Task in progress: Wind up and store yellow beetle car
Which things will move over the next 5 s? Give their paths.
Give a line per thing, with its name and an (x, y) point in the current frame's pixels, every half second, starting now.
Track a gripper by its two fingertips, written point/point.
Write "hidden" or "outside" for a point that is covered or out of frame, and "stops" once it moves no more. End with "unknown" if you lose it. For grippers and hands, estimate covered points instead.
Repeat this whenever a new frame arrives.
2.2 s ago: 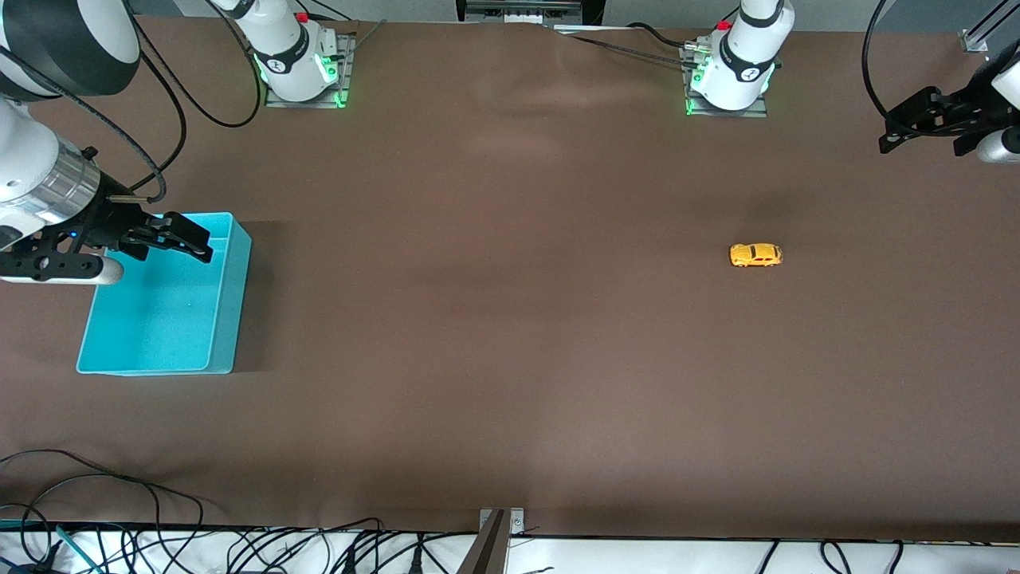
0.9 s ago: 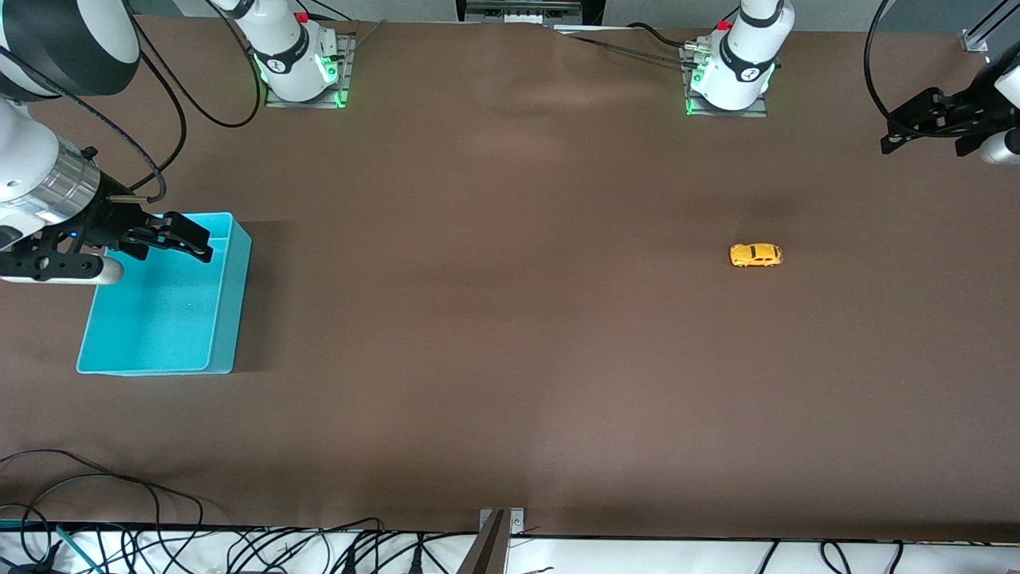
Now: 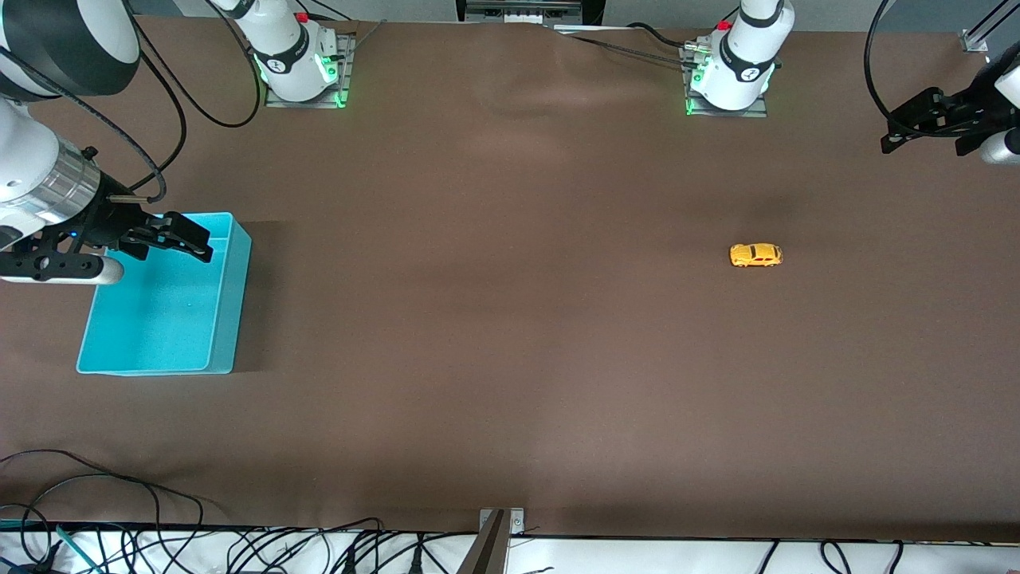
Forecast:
robot's left gripper: (886, 146)/(954, 148) (886, 146)/(954, 148) (886, 146)/(954, 148) (886, 146)/(954, 148) (886, 146)/(954, 148) (886, 168)/(950, 168) (866, 195)/(926, 193) (834, 210)/(889, 209) (802, 223)/(851, 223) (775, 230)/(819, 235) (765, 221)/(802, 242)

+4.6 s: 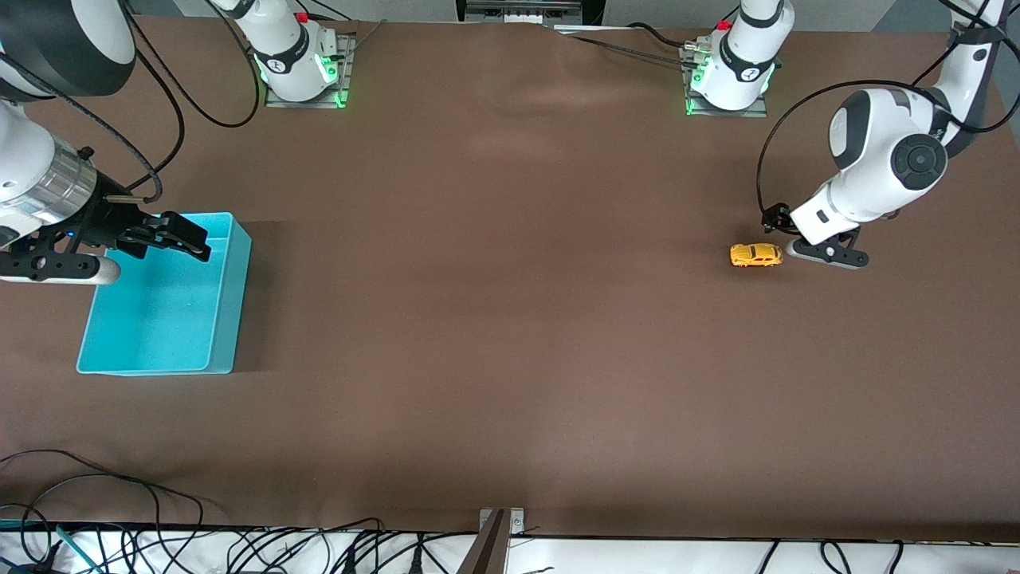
yellow toy beetle car: (755, 255) (755, 255) (755, 255) (755, 255) (755, 255) (757, 256) (757, 258) (756, 258) (765, 258) (790, 258) (816, 258)
robot's left gripper: (769, 228)/(812, 238) (766, 222)/(801, 246) (770, 236)/(791, 272) (767, 234)/(780, 271) (755, 238)/(763, 270) (755, 242)/(760, 269) (757, 248)/(758, 266) (756, 250)/(757, 267) (762, 250)/(764, 268) (792, 249)/(794, 267) (817, 249)/(820, 267)

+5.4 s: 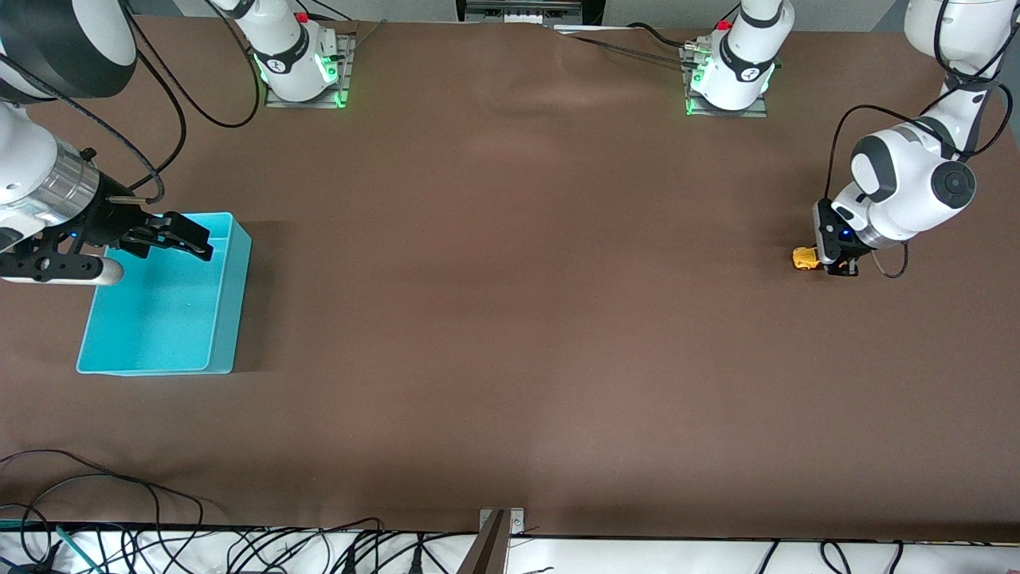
yellow toy beetle car: (818, 258) (804, 258) (771, 259) (633, 262) (486, 265) (367, 268) (313, 270) (300, 271) stops
robot's left gripper: (818, 249)/(821, 267) (816, 249)/(819, 269) (816, 240)/(820, 277) (816, 241)/(821, 278) (819, 245)/(825, 283) (844, 242)/(853, 282) (871, 227)/(883, 270) (894, 212)/(920, 260) (908, 169)/(951, 216) (900, 124)/(964, 157) (857, 143)/(925, 147)
robot's right gripper: (150, 253)/(207, 255) (150, 253)/(208, 255) (150, 253)/(208, 255) (150, 250)/(208, 252) (148, 247)/(205, 249) (147, 247)/(205, 249) (149, 248)/(206, 250) (181, 257)/(237, 252) (254, 284)/(298, 259) (282, 313)/(308, 275) (290, 303)/(308, 264)

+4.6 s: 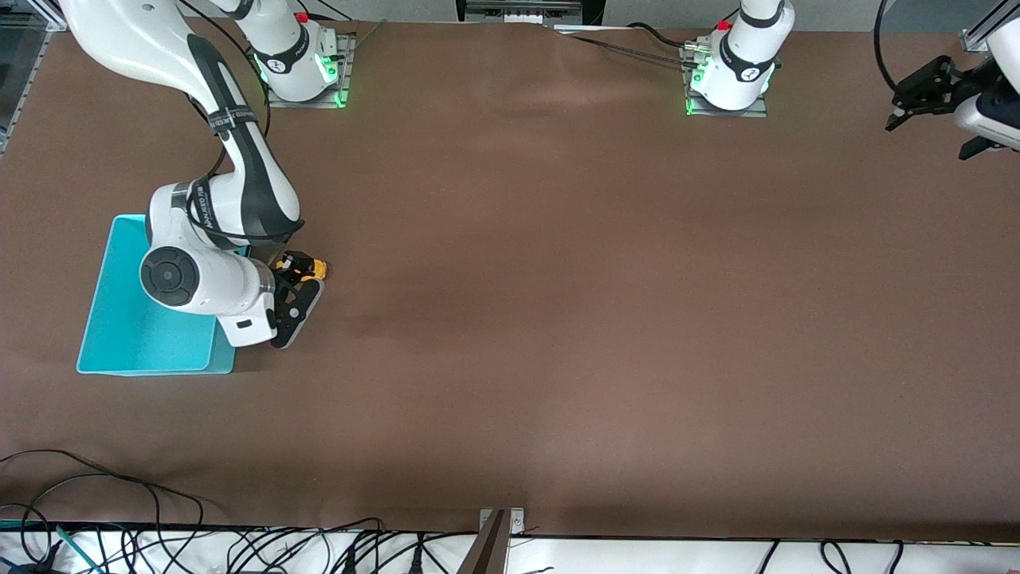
robot's left gripper: (892, 126)/(958, 152) (843, 148)/(909, 149) (853, 172)/(919, 168) stops
robot's right gripper: (285, 313)/(308, 273) (290, 302)/(309, 263) (294, 299)/(307, 259) (286, 294)/(296, 257) (291, 280)/(296, 264) (281, 277)/(282, 276) (277, 270)/(277, 270) (277, 280)/(282, 260) (278, 290)/(289, 247) (293, 286)/(304, 246) (298, 288)/(309, 250)

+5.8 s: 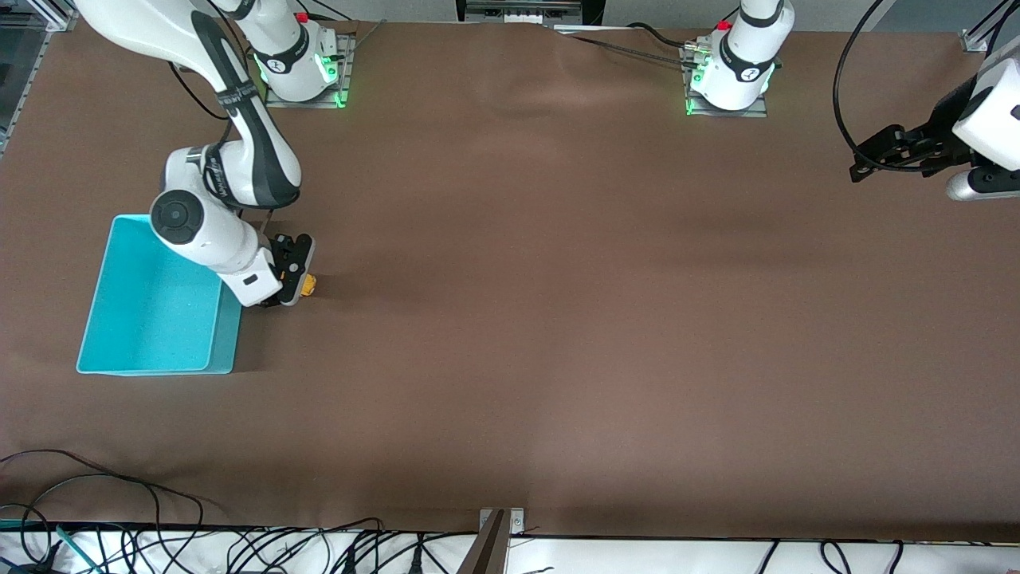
yellow toy beetle car: (292, 282) (250, 285) (193, 281) (167, 272) (167, 268) (179, 265) stops
robot's right gripper: (289, 292)/(296, 273) (244, 296)/(253, 273) (177, 293)/(190, 272) (158, 285)/(171, 266) (162, 277)/(175, 261) (173, 275)/(186, 260) (152, 295)/(176, 268) (112, 300)/(154, 267) (130, 270)/(183, 254) (137, 259)/(193, 250) (134, 230)/(194, 223)

